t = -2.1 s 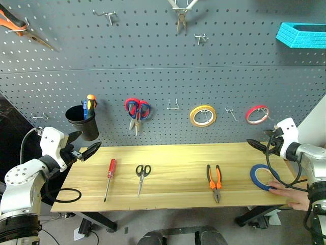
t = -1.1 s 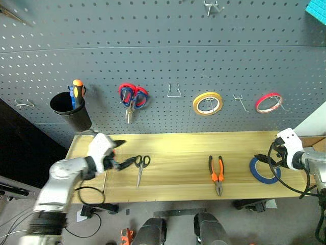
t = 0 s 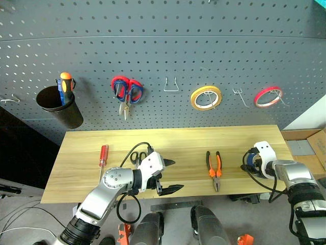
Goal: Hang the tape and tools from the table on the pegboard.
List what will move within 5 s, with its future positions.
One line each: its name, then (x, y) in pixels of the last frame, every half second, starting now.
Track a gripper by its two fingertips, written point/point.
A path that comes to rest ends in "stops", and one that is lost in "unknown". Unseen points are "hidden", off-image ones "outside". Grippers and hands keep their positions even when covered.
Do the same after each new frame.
blue tape roll: (261, 164) (253, 145) (244, 120) (235, 100) (227, 98) (224, 96) (222, 96) (226, 97) stops
orange and black pliers: (214, 170) (212, 168) (208, 166) (206, 164) (207, 164) (207, 164) (206, 163) (209, 164) (208, 164) (207, 160) (194, 128)
black-handled scissors: (137, 165) (135, 166) (131, 167) (129, 168) (130, 167) stops
red-handled screwdriver: (102, 165) (99, 168) (94, 171) (91, 173) (92, 171) stops
left gripper: (176, 162)/(184, 186) (176, 150)/(186, 172) (176, 135)/(188, 156) (176, 123)/(190, 143) (172, 121)/(187, 140) (166, 119)/(182, 139) (155, 141)/(166, 161) (149, 146)/(161, 165) (150, 146)/(162, 165) (149, 135)/(162, 155) (133, 106)/(152, 122)
right gripper: (241, 167)/(257, 162) (235, 151)/(246, 146) (227, 131)/(236, 126) (219, 115)/(227, 109) (212, 111)/(221, 105) (209, 126)/(228, 115) (210, 163)/(223, 151) (203, 167)/(218, 161) (205, 167)/(217, 164) (205, 164)/(212, 160) (188, 138)/(200, 126)

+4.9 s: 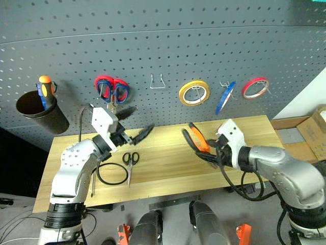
blue tape roll: (226, 98) (231, 99) (230, 98) (229, 98) (228, 97) (229, 98) (231, 99) stops
orange and black pliers: (201, 144) (165, 60) (160, 62) (154, 64) (150, 66) (160, 70) (168, 73) (170, 74) stops
black-handled scissors: (130, 165) (133, 164) (132, 164) (132, 164) (131, 164) (132, 164) (134, 164) stops
red-handled screwdriver: (94, 170) hidden hidden hidden hidden hidden hidden (100, 165) stops
left gripper: (137, 107)/(154, 124) (120, 102)/(144, 114) (114, 103)/(140, 113) (108, 104)/(135, 113) (103, 105)/(132, 112) (103, 115)/(130, 122) (103, 135)/(127, 139) (108, 162)/(131, 164) (122, 162)/(144, 164) (126, 162)/(147, 164) (134, 164)/(141, 164)
right gripper: (196, 153)/(206, 142) (158, 80)/(176, 63) (154, 81)/(171, 65) (150, 81)/(165, 67) (147, 83)/(160, 69) (154, 102)/(172, 86) (164, 136)/(180, 118) (167, 167)/(175, 145) (160, 166)/(169, 143) stops

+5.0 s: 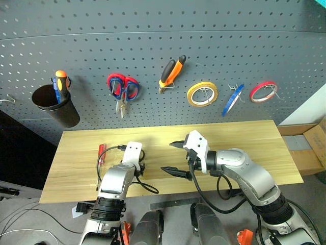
blue tape roll: (233, 100) (231, 99) (232, 100) (235, 101) (238, 102) (239, 103) (239, 104) (238, 105) (237, 106) stops
orange and black pliers: (171, 74) (169, 74) (171, 74) (174, 74) (178, 75) (180, 75) (179, 77) (178, 78) stops
black-handled scissors: (135, 163) (135, 163) (130, 149) (125, 123) (122, 106) (127, 99) (129, 99) stops
left gripper: (134, 164)/(141, 164) (132, 165)/(136, 165) (127, 151)/(132, 152) (122, 128)/(127, 129) (119, 112)/(125, 114) (125, 106)/(131, 107) (126, 103)/(132, 105) (109, 121)/(128, 122) (96, 144)/(116, 144) (102, 156)/(111, 156) (105, 160)/(110, 160)
right gripper: (160, 167)/(169, 144) (162, 167)/(171, 143) (162, 155)/(170, 131) (161, 143)/(169, 117) (159, 136)/(166, 110) (155, 134)/(162, 106) (150, 128)/(159, 100) (150, 125)/(159, 97) (151, 140)/(160, 113) (151, 156)/(159, 133) (148, 160)/(157, 138)

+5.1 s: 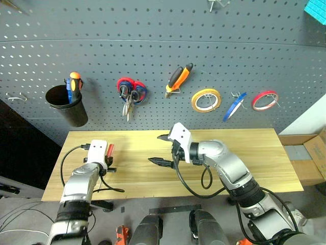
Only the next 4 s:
red-handled screwdriver: (106, 163) (92, 110) (25, 38) (43, 65) (41, 54) (46, 50) (62, 82) (73, 96) (77, 101)
left gripper: (105, 159)/(110, 159) (86, 108)/(98, 109) (15, 34)/(33, 33) (35, 61)/(49, 61) (32, 50)/(48, 50) (37, 46)/(53, 45) (45, 71)/(68, 71) (60, 99)/(87, 103) (86, 141)/(109, 145)
right gripper: (148, 159)/(157, 137) (136, 142)/(146, 112) (133, 132)/(143, 103) (130, 128)/(140, 100) (131, 129)/(141, 101) (131, 130)/(142, 102) (132, 130)/(142, 101) (149, 136)/(160, 112) (191, 149)/(205, 137)

